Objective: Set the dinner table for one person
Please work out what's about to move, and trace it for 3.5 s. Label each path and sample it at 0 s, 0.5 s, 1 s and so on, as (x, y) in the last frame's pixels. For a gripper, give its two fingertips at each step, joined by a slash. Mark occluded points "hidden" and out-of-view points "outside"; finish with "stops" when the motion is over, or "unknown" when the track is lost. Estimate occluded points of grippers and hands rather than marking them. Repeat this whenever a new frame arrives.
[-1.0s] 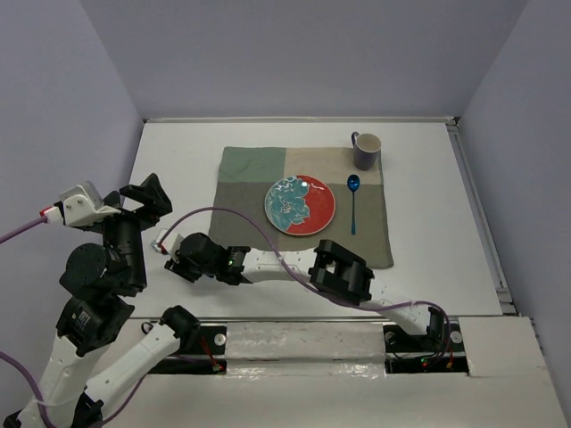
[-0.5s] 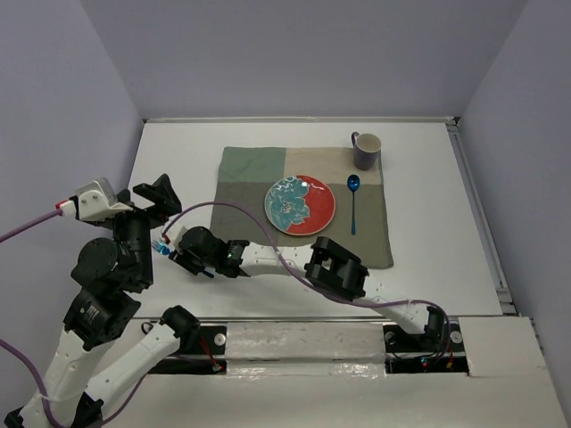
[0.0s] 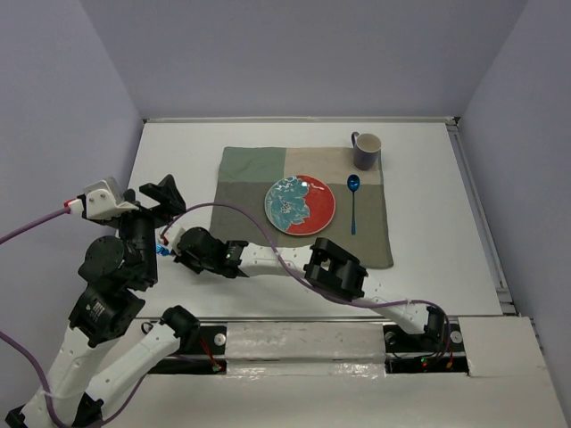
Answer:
blue fork: (182, 259) (185, 248) (197, 193) (237, 184) hidden hidden (246, 203) (246, 203)
robot's left gripper: (134, 187)/(171, 174) (144, 188)/(180, 178) (158, 190)/(192, 186) (182, 206)/(213, 208) stops
robot's right gripper: (185, 258)/(185, 258) (188, 249)/(188, 249) (199, 195)/(199, 195) (239, 186)/(239, 186) (249, 199)/(249, 199) (248, 201)/(248, 201) (243, 205)/(250, 206) (237, 186)/(264, 188)

